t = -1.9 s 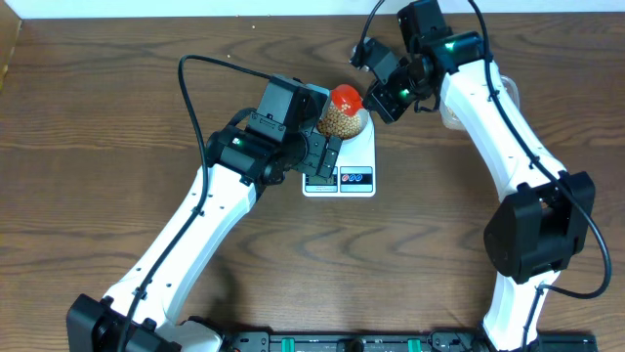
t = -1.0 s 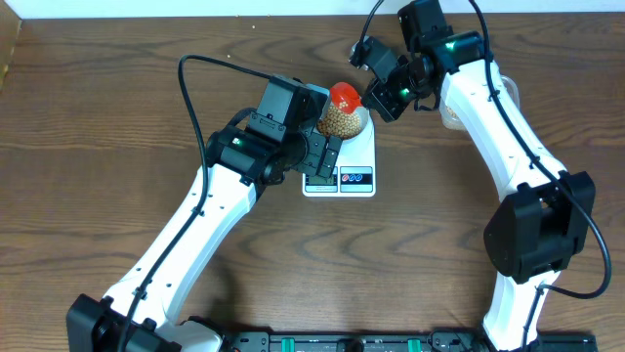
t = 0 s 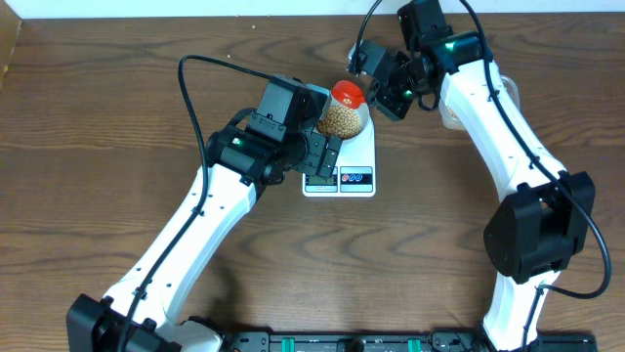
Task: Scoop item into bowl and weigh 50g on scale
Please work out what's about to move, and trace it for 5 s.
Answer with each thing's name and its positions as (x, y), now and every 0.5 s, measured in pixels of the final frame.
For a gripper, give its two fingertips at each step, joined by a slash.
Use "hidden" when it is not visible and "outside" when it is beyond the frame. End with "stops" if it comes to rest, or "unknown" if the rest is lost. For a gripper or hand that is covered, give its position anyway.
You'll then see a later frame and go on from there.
red plastic scoop: (355, 96) (353, 95) (351, 94) (428, 78) (492, 71) (504, 94) (498, 100) (492, 100) (490, 97) (489, 94) (482, 88)
robot's right gripper: (370, 99)/(370, 99) (369, 99)/(369, 99) (367, 96)/(367, 96) (428, 65)/(428, 65) (509, 79)/(509, 79) (510, 99)/(510, 99) (501, 108)/(501, 108) (495, 107)/(495, 107) (489, 104)/(489, 104) (501, 102)/(501, 102) (500, 97)/(500, 97)

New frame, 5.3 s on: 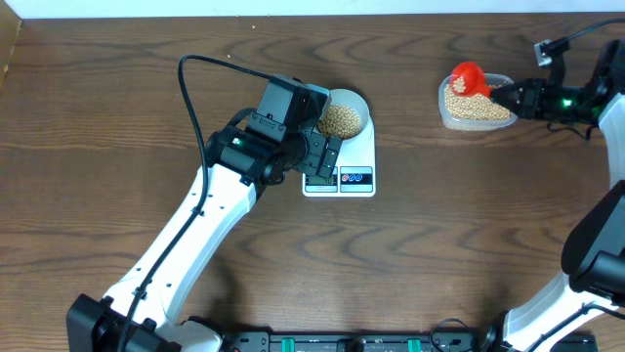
red plastic scoop: (477, 84) (439, 74) (399, 81) (375, 91) (364, 98) (357, 102) (354, 102) (353, 101) (352, 100) (371, 92) (403, 78)
robot's right gripper: (490, 94)/(490, 94) (457, 85)/(457, 85) (418, 90)/(418, 90) (392, 99)/(392, 99) (378, 105)/(378, 105) (371, 108)/(371, 108) (367, 107)/(367, 107) (365, 109)/(365, 109) (363, 109)/(363, 109) (369, 104)/(369, 104) (375, 97)/(375, 97)

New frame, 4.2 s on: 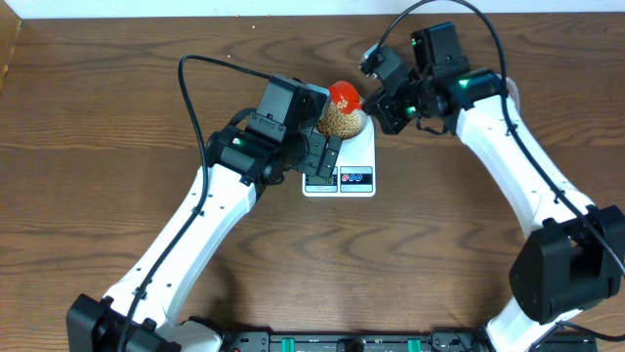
red plastic scoop: (352, 100) (384, 86) (416, 72) (460, 66) (496, 92) hidden hidden (487, 103) (485, 106) stops
robot's right gripper: (366, 106)/(366, 106) (370, 104)/(370, 104) (389, 87)/(389, 87) (479, 79)/(479, 79) (500, 100)/(500, 100) (487, 102)/(487, 102) (495, 98)/(495, 98) (485, 94)/(488, 98) (484, 84)/(489, 96) (473, 69)/(494, 111) (457, 61)/(489, 94)

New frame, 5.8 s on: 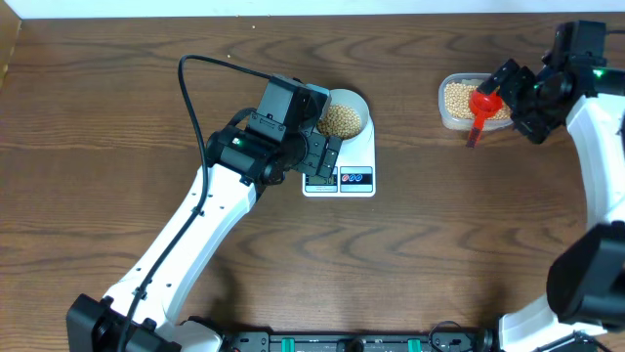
robot's left gripper: (291, 135)/(335, 150) (291, 135)/(335, 150) (291, 135)/(335, 150) (291, 135)/(335, 150) (290, 136)/(335, 151) (290, 136)/(335, 151) (290, 136)/(335, 151) (290, 136)/(335, 151) (283, 129)/(328, 143) (206, 107)/(258, 110) (186, 142)/(238, 143)
robot's right gripper: (481, 87)/(515, 121) (471, 108)/(520, 115) (480, 141)/(535, 142) (493, 154)/(560, 139) (481, 189)/(545, 180) (465, 199)/(522, 190) stops

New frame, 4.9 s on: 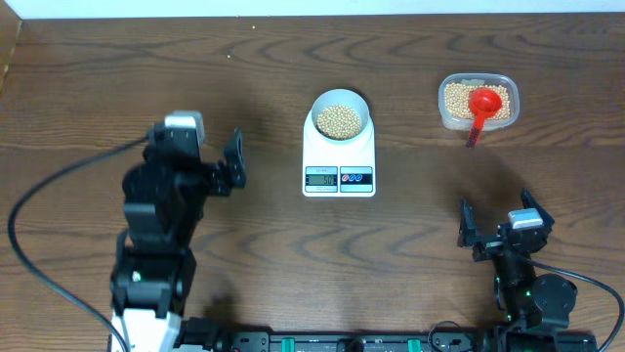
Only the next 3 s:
robot's left gripper: (186, 133)/(237, 134) (180, 175)/(231, 176) (181, 192)/(231, 194) (182, 198)/(232, 199) stops

